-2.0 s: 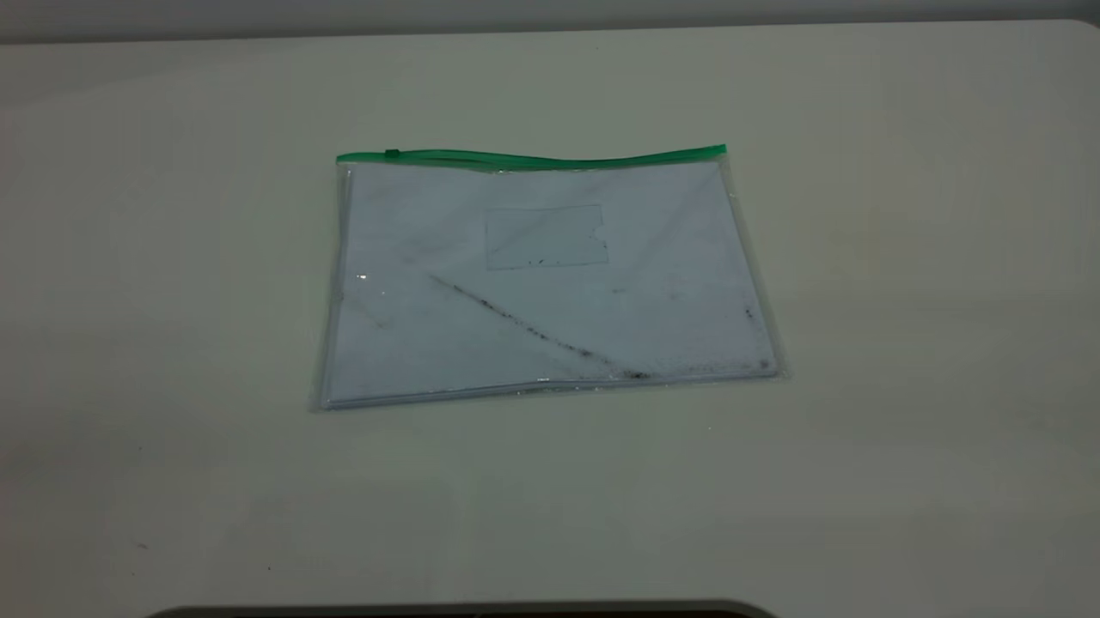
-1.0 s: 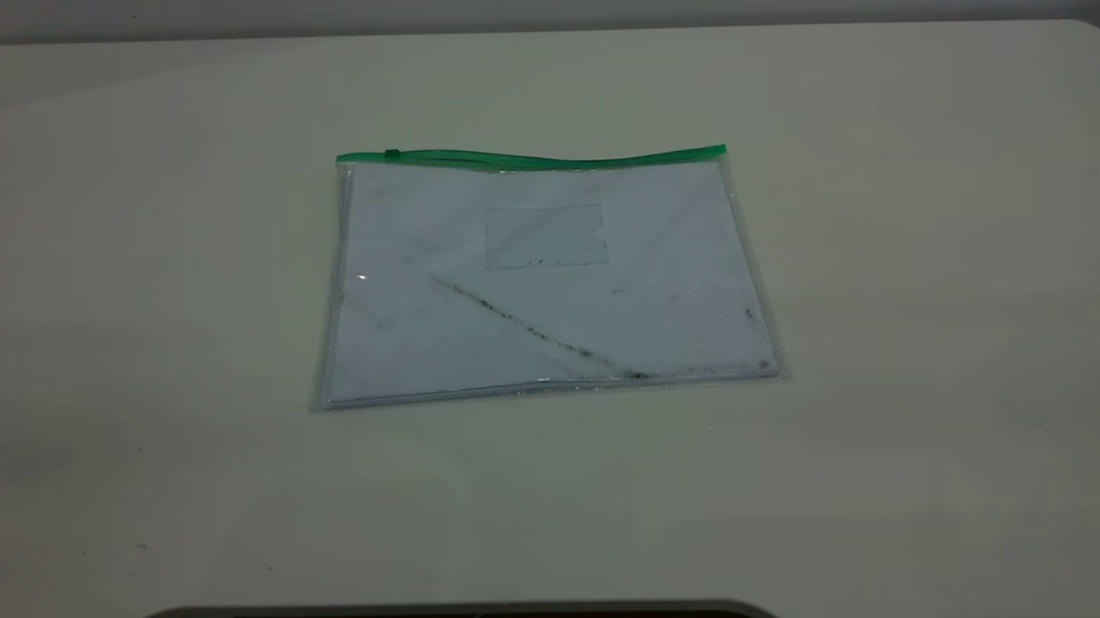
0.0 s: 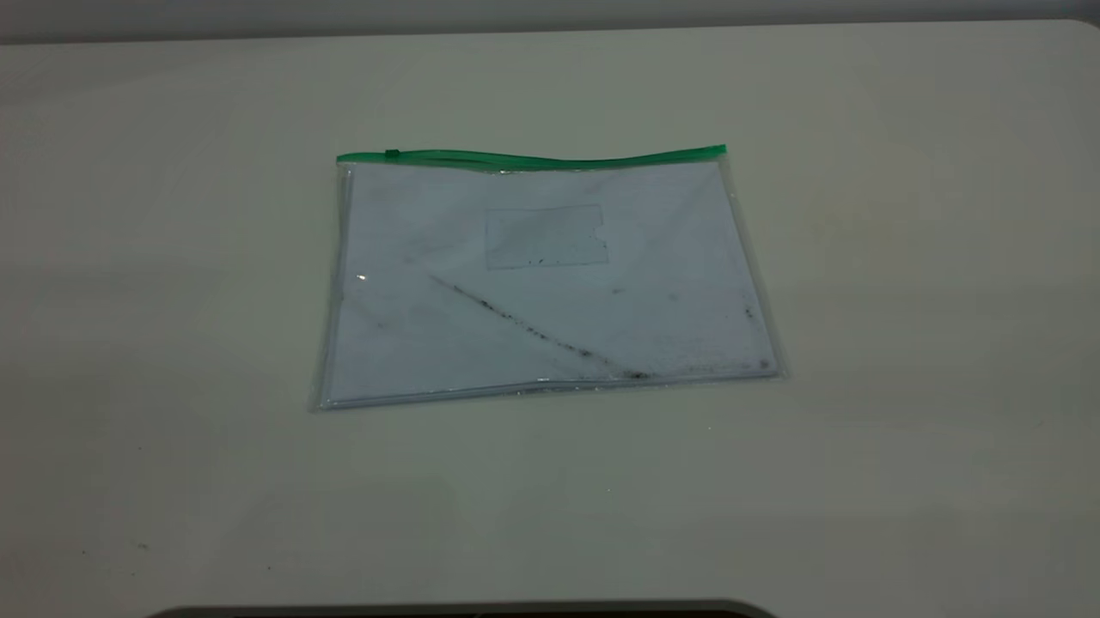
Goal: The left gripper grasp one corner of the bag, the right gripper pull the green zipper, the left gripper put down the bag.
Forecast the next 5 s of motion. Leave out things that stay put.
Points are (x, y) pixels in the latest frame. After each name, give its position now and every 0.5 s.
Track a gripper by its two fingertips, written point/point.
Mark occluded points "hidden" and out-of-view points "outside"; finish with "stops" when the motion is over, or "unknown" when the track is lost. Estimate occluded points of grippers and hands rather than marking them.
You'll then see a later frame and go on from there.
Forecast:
clear plastic bag with green zipper: (547, 275) (547, 275) (547, 275) (547, 275) (547, 275) (546, 273) (546, 271) (545, 269) (511, 259) (487, 281) (533, 290)
robot's left gripper: outside outside outside (163, 70)/(221, 48) (269, 151)/(314, 133) (312, 186)/(353, 168) (356, 203)/(395, 188) (404, 203)/(414, 201) (424, 109)/(425, 112) (448, 95)/(446, 99) (535, 106)/(533, 111)
robot's right gripper: outside outside outside outside outside outside outside outside outside (763, 12)/outside (596, 48)/(647, 11)

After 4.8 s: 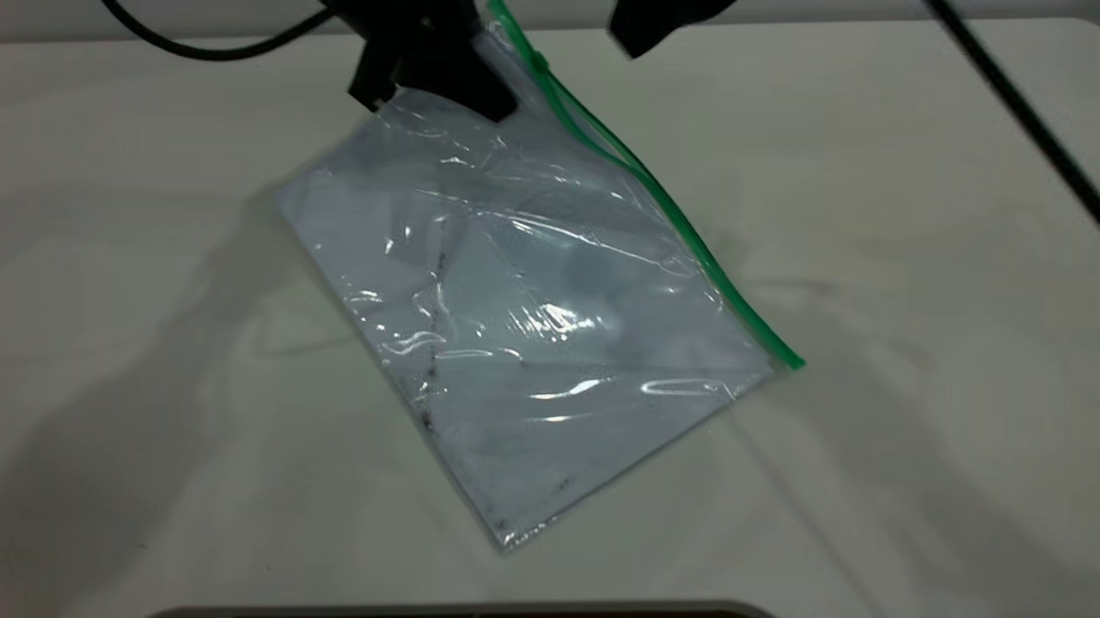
clear plastic bag with green zipper: (521, 287) (557, 297) (564, 290) (566, 288) (567, 286) (549, 244) (529, 204) (514, 188) stops
robot's left gripper: (515, 100)/(513, 105) (552, 100)/(550, 105) (559, 89)/(558, 94) (560, 88)/(559, 94) (560, 87)/(558, 93) (550, 41)/(549, 47) (521, 11)/(520, 16) (505, 4)/(504, 9) outside outside/(494, 0) outside/(502, 3)
robot's right gripper: (629, 30)/outside (556, 74)/(602, 38) (542, 50)/(588, 12) (556, 76)/(590, 47) (571, 63)/(577, 58) (571, 50)/(577, 44) (572, 55)/(579, 49) (614, 79)/(621, 74) (656, 87)/(668, 79) (591, 79)/(633, 52) (580, 46)/(620, 22)

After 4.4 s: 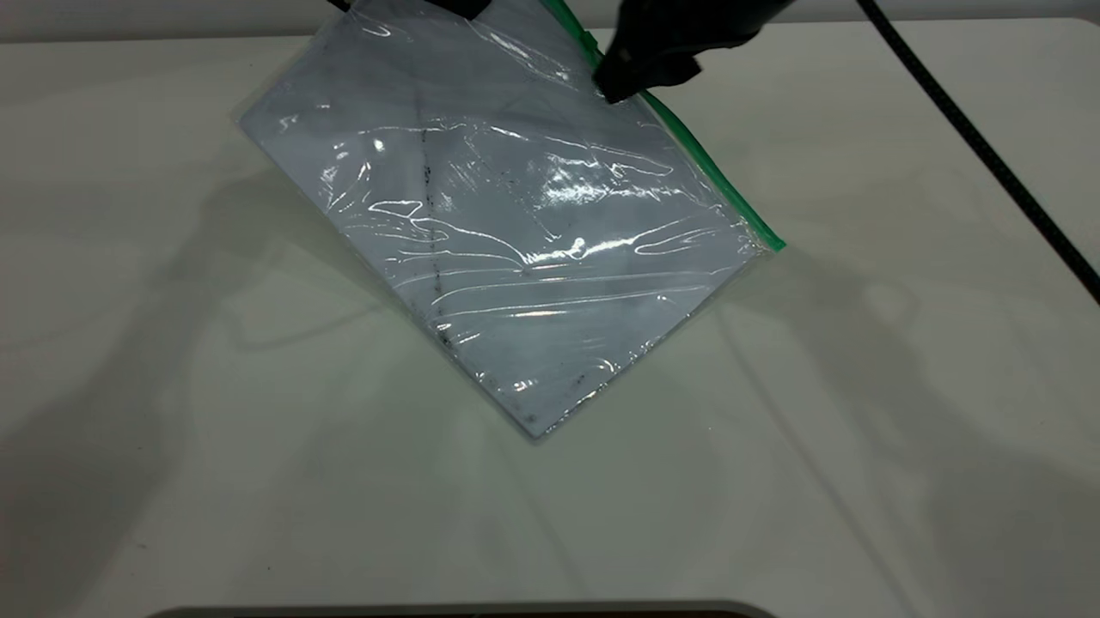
clear plastic bag with green zipper: (505, 177) (508, 180) (511, 184) (514, 187) (505, 188) (496, 189) (498, 187) (512, 185) (528, 187) (537, 198) (556, 251)
robot's left gripper: outside outside/(499, 2) outside/(513, 3) outside/(512, 2) outside/(498, 2) outside outside outside outside outside (522, 62)/(521, 72)
robot's right gripper: (608, 83)/(649, 57) (578, 48)/(620, 23) (578, 54)/(606, 37) (594, 53)/(597, 51) (594, 67)/(597, 65) (587, 70)/(591, 68) (628, 109)/(632, 107) (692, 168)/(696, 166) (761, 234)/(766, 232) (824, 272)/(834, 266) (786, 237)/(833, 208)

